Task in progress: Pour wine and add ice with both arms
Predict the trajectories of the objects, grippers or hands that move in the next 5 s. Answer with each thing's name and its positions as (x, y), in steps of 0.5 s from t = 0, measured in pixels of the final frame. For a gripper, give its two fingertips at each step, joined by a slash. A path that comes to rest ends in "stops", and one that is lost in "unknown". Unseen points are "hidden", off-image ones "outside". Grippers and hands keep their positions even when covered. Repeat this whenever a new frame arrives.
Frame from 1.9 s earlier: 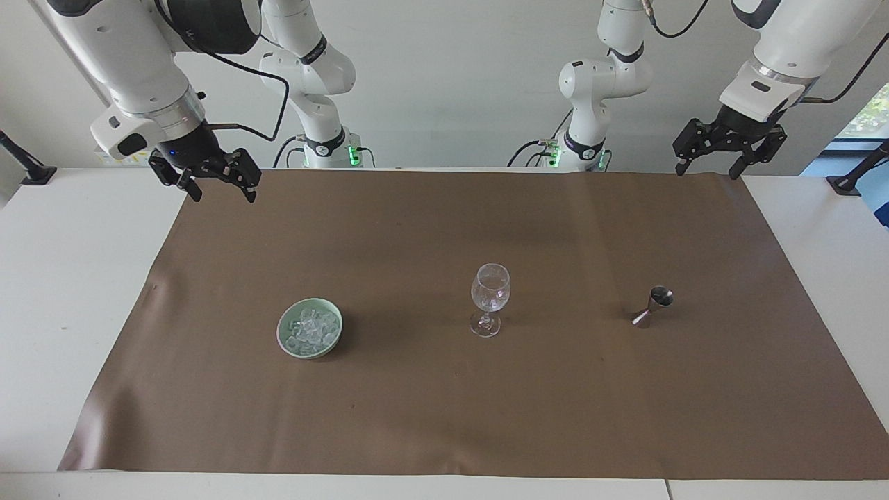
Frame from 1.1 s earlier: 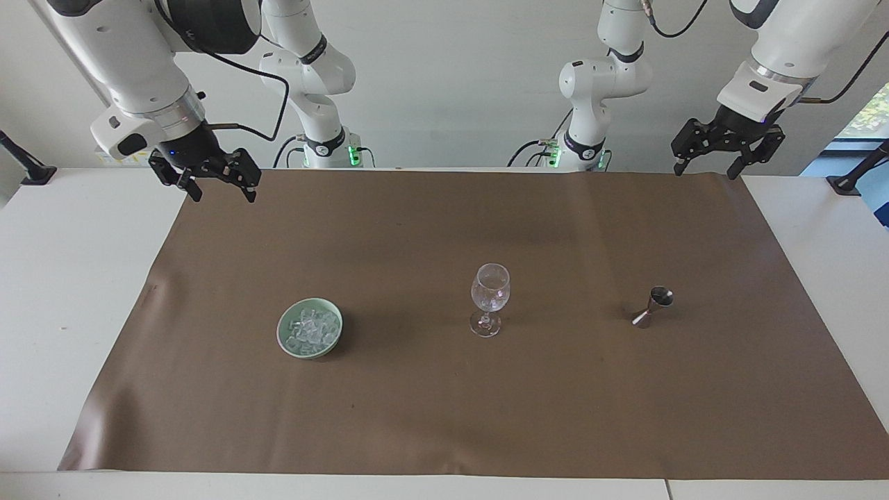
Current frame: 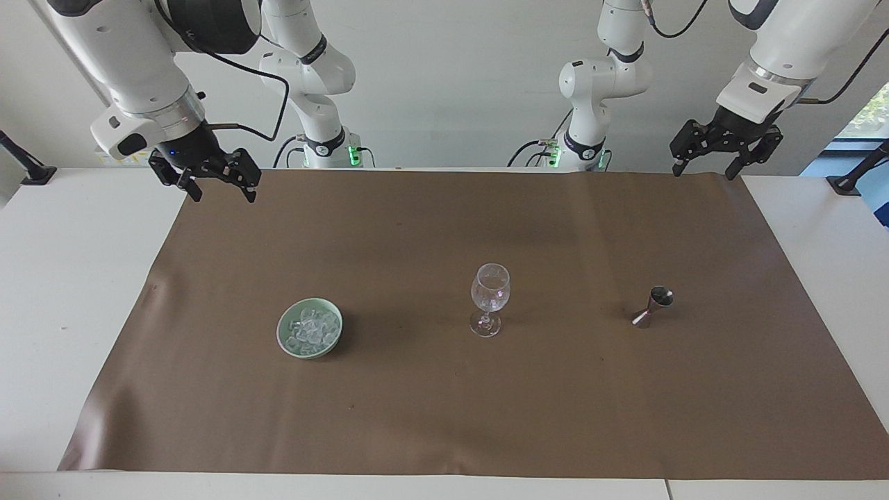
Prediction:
robot's left gripper: (678, 173)/(728, 176) (672, 188)/(717, 187) (684, 209)/(718, 200) (694, 223)/(707, 205) (693, 252)/(692, 227) (699, 270)/(688, 240) (687, 287)/(672, 255) (685, 305)/(665, 272) (672, 321)/(650, 287) (666, 324)/(643, 291) (662, 325)/(639, 292)

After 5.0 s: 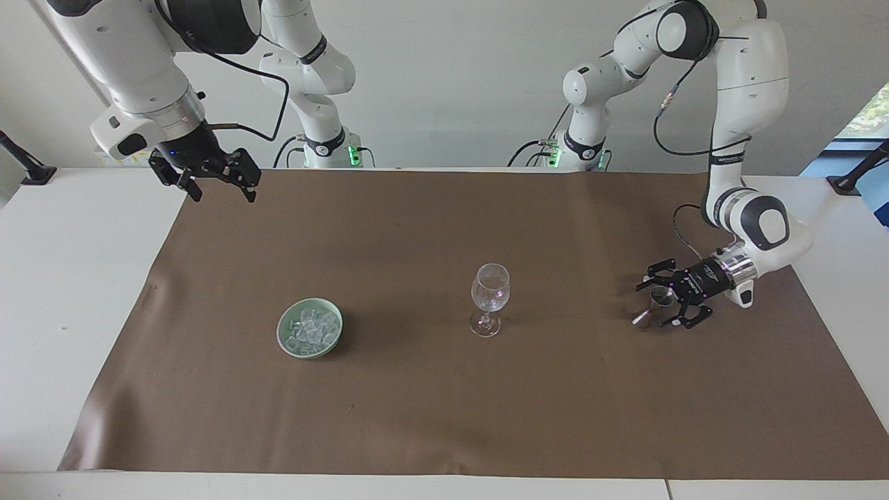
steel jigger: (653, 307) (653, 307) (653, 306) (651, 303) (645, 303) (635, 299) (609, 281) (578, 269) (549, 271) (537, 277) (530, 280)
robot's left gripper: (662, 325)/(639, 292) (657, 324)/(637, 295) (651, 321)/(638, 300) (647, 317)/(639, 305) (642, 315)/(637, 307) (633, 313)/(628, 305) (603, 293)/(599, 284) (573, 282)/(570, 274) (545, 285)/(541, 277) (535, 293)/(531, 285) (529, 294)/(525, 286)

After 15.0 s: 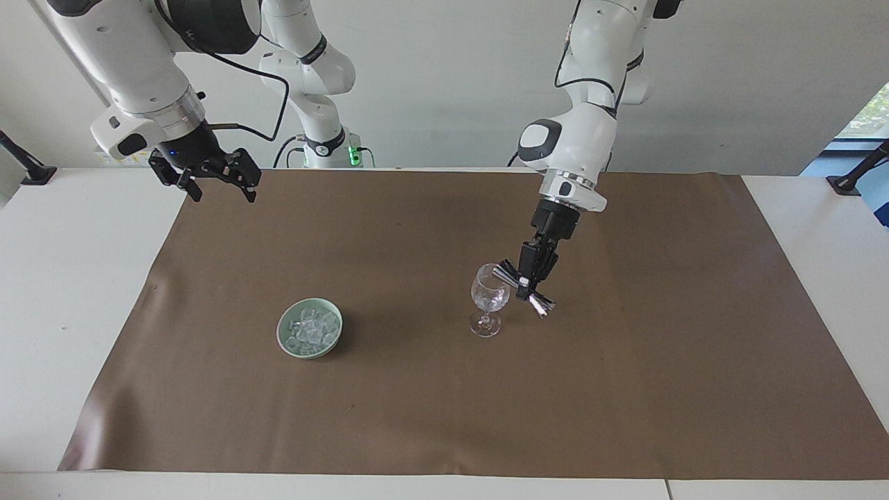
steel jigger: (524, 287) (518, 285) (518, 285) (517, 284) (513, 283) (545, 280) (565, 264) (583, 249) (593, 247) (608, 255) (619, 263)
robot's left gripper: (522, 299)/(525, 300) (516, 297)/(519, 297) (515, 296)/(519, 297) (516, 297)/(519, 297) (511, 295)/(513, 295) (542, 291)/(542, 289) (563, 276)/(562, 272) (584, 259)/(582, 253) (589, 259)/(587, 252) (602, 268)/(600, 260) (615, 277)/(612, 269)
robot's right gripper: (200, 198)/(251, 198) (200, 198)/(251, 198) (200, 198)/(251, 198) (200, 198)/(251, 198) (200, 198)/(251, 198) (200, 198)/(251, 198) (200, 198)/(251, 198) (193, 198)/(243, 199) (220, 237)/(269, 238) (255, 289)/(301, 288) (273, 297)/(317, 296)

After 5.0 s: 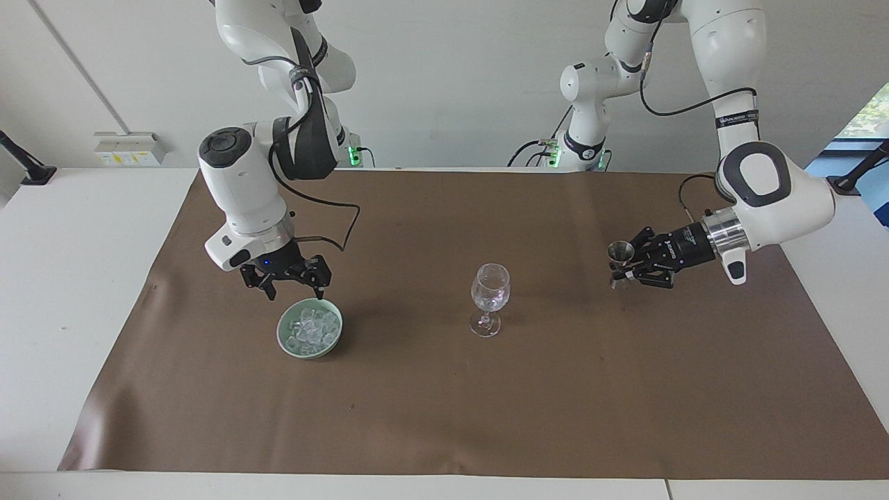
steel jigger: (620, 264) (627, 270) (639, 281) (644, 287) (648, 290) stops
robot's left gripper: (615, 277)/(613, 269) (619, 281)/(616, 273) (631, 294)/(628, 286) (637, 302)/(633, 293) (641, 305)/(638, 296) (645, 306)/(642, 297) (644, 306)/(640, 298) (642, 307)/(639, 299) (647, 307)/(643, 299) stops
robot's right gripper: (275, 297)/(319, 296) (283, 307)/(326, 307) (285, 316)/(326, 316) (286, 316)/(326, 319) (292, 320)/(327, 327) (297, 323)/(322, 328) (299, 324)/(320, 328) (300, 325)/(320, 329) (299, 325)/(319, 330) stops

